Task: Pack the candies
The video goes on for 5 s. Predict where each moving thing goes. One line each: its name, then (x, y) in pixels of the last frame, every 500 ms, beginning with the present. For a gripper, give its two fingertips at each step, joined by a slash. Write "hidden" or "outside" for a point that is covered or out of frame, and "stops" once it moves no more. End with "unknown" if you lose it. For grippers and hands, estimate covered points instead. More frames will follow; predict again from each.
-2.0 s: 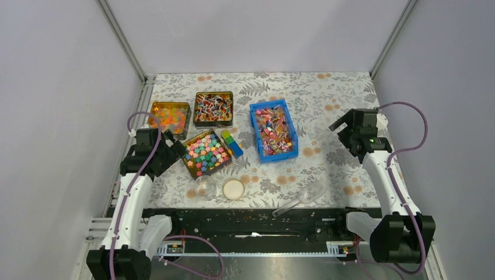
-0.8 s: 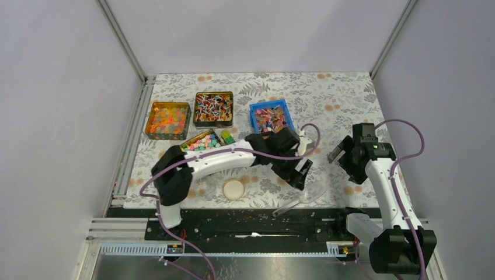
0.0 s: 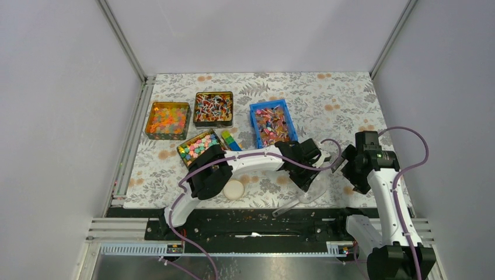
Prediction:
clear plastic scoop: (304, 196) (297, 158) (275, 132) (242, 116) (214, 103) hidden (219, 106) (228, 105) (244, 113) (252, 122) (255, 122)
robot's left gripper: (304, 187)/(307, 190) (303, 174)/(303, 174) (241, 95)/(241, 95) (207, 110)/(207, 110) (210, 109)/(210, 109) (217, 112)/(217, 112) (218, 116)/(218, 115) (215, 125)/(225, 105) (217, 124)/(227, 106) (232, 126)/(242, 113) (225, 114)/(242, 111)
robot's right gripper: (335, 171)/(354, 188) (338, 160)/(358, 176) (326, 131)/(349, 143) (243, 122)/(262, 119) (229, 128)/(247, 114) (234, 130)/(248, 114) (237, 126)/(241, 121) (238, 130)/(243, 124) (256, 132)/(263, 129) (262, 136)/(268, 133) (269, 135)/(275, 132)

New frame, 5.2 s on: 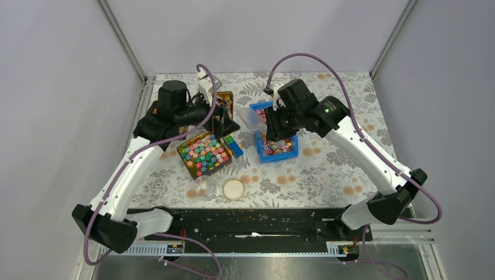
clear plastic scoop: (256, 121) (255, 125) (255, 128) (254, 131) (253, 133) (252, 135) (252, 138) (251, 142) (251, 146) stops
robot's left gripper: (226, 112)/(240, 126) (251, 128)/(253, 149) (245, 129)/(248, 147) (247, 139)/(247, 141) (244, 144)/(244, 145) (247, 142)/(247, 142) (249, 144)/(249, 144) (246, 148)/(246, 149) (245, 153)/(245, 153) (245, 154)/(245, 155) (244, 149)/(244, 157)
robot's right gripper: (267, 138)/(273, 135) (264, 143)/(270, 140) (264, 144)/(269, 140) (265, 145)/(270, 141) (261, 148)/(266, 143) (255, 149)/(263, 142) (258, 149)/(269, 137) (264, 150)/(277, 136) (262, 154)/(270, 144) (259, 157)/(263, 150) (260, 155)/(264, 149)

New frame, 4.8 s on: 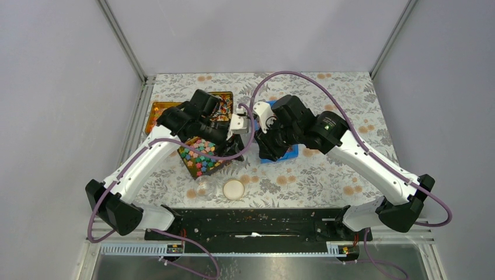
clear plastic scoop: (251, 150) (250, 149) (248, 149) (252, 148) (253, 147) (255, 143) (260, 130) (268, 133) (275, 137) (281, 139) (285, 140)
robot's left gripper: (245, 150)/(244, 159) (244, 150)/(244, 150) (242, 149)/(242, 149) (241, 150)/(241, 150) (241, 147)/(241, 152) (227, 115)/(241, 135) (231, 117)/(248, 114) (249, 130)/(260, 123) (248, 138)/(261, 132) (242, 139)/(257, 133) (208, 152)/(221, 148)
robot's right gripper: (260, 156)/(264, 150) (259, 154)/(263, 149) (257, 156)/(266, 145) (263, 156)/(270, 144) (264, 154)/(267, 148) (264, 154)/(268, 150) (275, 143)/(280, 140) (281, 139)/(287, 137) (282, 140)/(288, 138) (291, 145)/(296, 143) (293, 146)/(299, 144)

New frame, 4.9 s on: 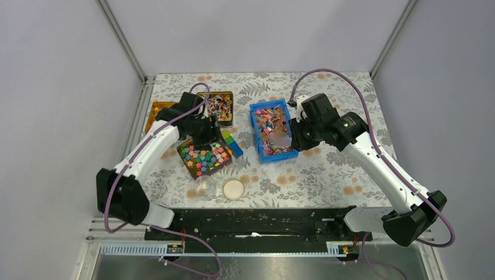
clear jar: (205, 186) (205, 186) (206, 184) (206, 181) (225, 171) (249, 171) stops
robot's left gripper: (213, 149)/(225, 145) (189, 180)/(200, 177) (194, 187)/(198, 186) (195, 183)/(196, 183) (215, 167)/(215, 167) (241, 166)/(241, 166) (238, 166)/(244, 168) (239, 148)/(251, 149) (243, 135)/(256, 131) (250, 140)/(257, 137) (253, 139)/(260, 136)

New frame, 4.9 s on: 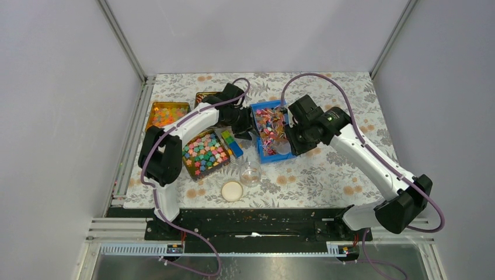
clear plastic scoop: (288, 146) (287, 148) (286, 151) (283, 150) (280, 147) (278, 144) (276, 141) (276, 138) (275, 135) (282, 138) (287, 147)
robot's left gripper: (252, 139)/(260, 136) (257, 140)/(261, 138) (257, 140)/(261, 138) (257, 140)/(261, 139) (257, 140)/(261, 139) (256, 140)/(261, 139) (249, 142)/(259, 139) (240, 143)/(255, 139) (237, 141)/(254, 137) (231, 153)/(247, 150) (226, 164)/(241, 161)
robot's right gripper: (293, 153)/(299, 150) (296, 157)/(301, 154) (295, 160)/(300, 157) (289, 156)/(295, 153) (286, 163)/(292, 160) (279, 157)/(285, 155) (280, 157)/(286, 155) (278, 148)/(284, 146) (284, 154)/(289, 151) (291, 159)/(297, 157) (297, 173)/(303, 171)

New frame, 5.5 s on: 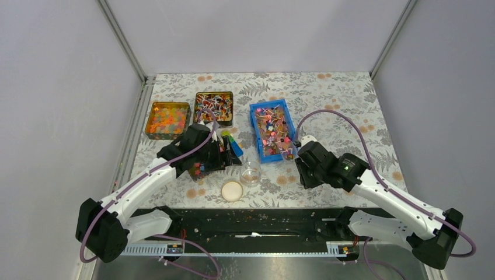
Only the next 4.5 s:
clear plastic scoop: (291, 155) (286, 164) (278, 173) (270, 178) (265, 179) (262, 180) stops
robot's right gripper: (302, 181)/(308, 179) (298, 188)/(304, 185) (293, 197)/(298, 194) (288, 202)/(292, 198) (286, 202)/(291, 198) (284, 202)/(289, 197) (284, 202)/(289, 197) (284, 201)/(289, 196) (282, 200)/(287, 196) (279, 198)/(284, 193)

